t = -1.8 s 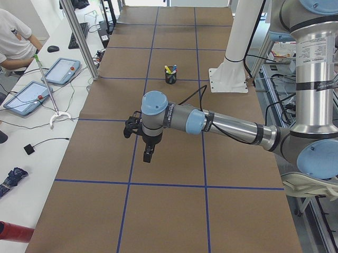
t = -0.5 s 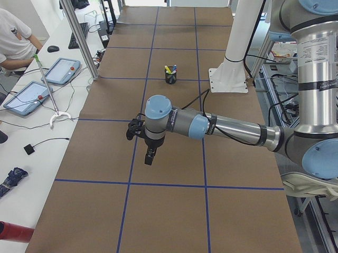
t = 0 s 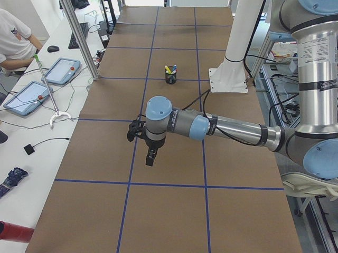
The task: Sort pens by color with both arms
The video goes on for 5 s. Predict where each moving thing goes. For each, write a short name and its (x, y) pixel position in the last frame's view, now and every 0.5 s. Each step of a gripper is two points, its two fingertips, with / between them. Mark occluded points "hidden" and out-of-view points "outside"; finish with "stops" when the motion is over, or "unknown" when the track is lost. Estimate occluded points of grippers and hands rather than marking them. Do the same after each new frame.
robot's right gripper: (166, 10)/(166, 8) (169, 23)/(169, 22) (173, 38)/(172, 37) (180, 53)/(178, 52) (181, 60)/(177, 57) (180, 66)/(177, 63) (178, 67)/(176, 64) (176, 68)/(174, 65) stops

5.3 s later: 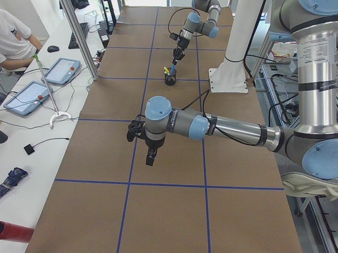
blue pen: (172, 71) (173, 63) (168, 56) (152, 52) (141, 51) (136, 53) (134, 56) (134, 61) hidden hidden hidden
robot's left gripper: (151, 163)/(155, 146) (151, 161)/(156, 144) (151, 159)/(156, 142) (149, 158)/(154, 141) (146, 155)/(152, 139) (143, 155)/(150, 138) (141, 155)/(148, 139) (141, 154)/(147, 138) (138, 148)/(143, 131) (137, 114)/(139, 100) (153, 84)/(151, 71)
robot's right gripper: (175, 66)/(174, 65) (177, 58)/(176, 57) (174, 49)/(173, 48) (157, 43)/(157, 43) (142, 48)/(143, 47) (140, 51)/(141, 50) (139, 55)/(140, 54) (140, 58)/(140, 57) (140, 58)/(141, 53) (140, 47)/(140, 43) (141, 26)/(141, 24)

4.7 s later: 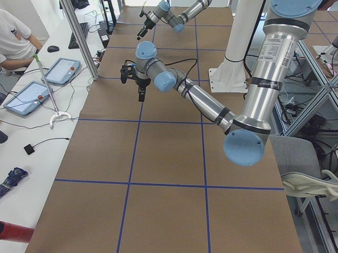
robot's left gripper: (140, 104)/(141, 90) (158, 79)/(155, 66) (169, 74)/(165, 63) (174, 76)/(170, 65) (175, 78)/(171, 68) (176, 78)/(173, 71) (175, 72)/(175, 72) (174, 72)/(173, 71) (176, 75)/(172, 65) (177, 75)/(173, 65) (178, 77)/(174, 68)
robot's right gripper: (139, 42)/(139, 39) (144, 20)/(144, 19) (152, 14)/(152, 14) stops

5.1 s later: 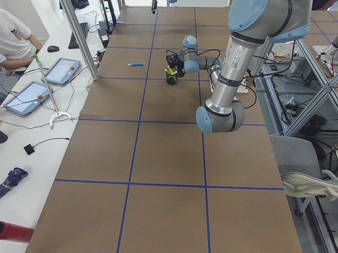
white marker with red cap: (172, 76) (171, 73) (171, 71) (170, 69) (160, 66) (149, 63) (143, 64) (137, 65) (131, 67) (133, 70) (134, 72)
robot's left gripper: (178, 77)/(174, 68) (178, 74)/(176, 69) (178, 73)/(176, 70) (176, 66)/(175, 64) (171, 61)/(170, 59) (155, 61)/(154, 58) (141, 59)/(140, 57) (137, 62)/(137, 60) (137, 65)/(136, 63) (141, 65)/(138, 56) (146, 66)/(143, 55)

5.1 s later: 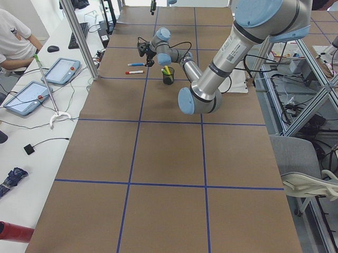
green pen: (169, 73) (169, 73) (169, 73) (169, 73) (169, 73) (169, 73) (169, 73) (169, 73) (169, 73) (168, 72) (163, 65)
robot's left gripper: (146, 66)/(143, 56) (143, 76)/(140, 65) (139, 94)/(137, 82) (139, 100)/(138, 88) stops
robot's right gripper: (153, 16)/(152, 13) (148, 26)/(149, 25) (149, 43)/(152, 42) (158, 61)/(160, 57) (162, 71)/(161, 65) (164, 74)/(163, 68) (166, 73)/(164, 67) (166, 74)/(164, 68) (166, 75)/(163, 69) (165, 73)/(164, 71) (163, 70)/(162, 69)

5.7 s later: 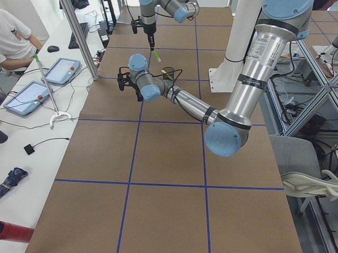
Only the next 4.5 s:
green pen: (156, 56) (141, 53) (131, 58) (125, 67) (127, 70) (130, 73) (132, 75) stops
robot's left gripper: (139, 100)/(138, 87) (140, 99)/(138, 86) (140, 100)/(138, 86) (141, 98)/(139, 85) (141, 98)/(139, 84) (141, 98)/(139, 84) (141, 96)/(139, 83) (147, 85)/(144, 73) (155, 75)/(152, 66) (161, 73)/(158, 66)
robot's right gripper: (153, 51)/(153, 49) (140, 44)/(140, 43) (127, 55)/(127, 53) (128, 67)/(129, 65) (128, 68)/(129, 67) (129, 69)/(129, 68) (131, 71)/(133, 65) (137, 58)/(137, 52) (142, 40)/(142, 36) (145, 37)/(144, 32)

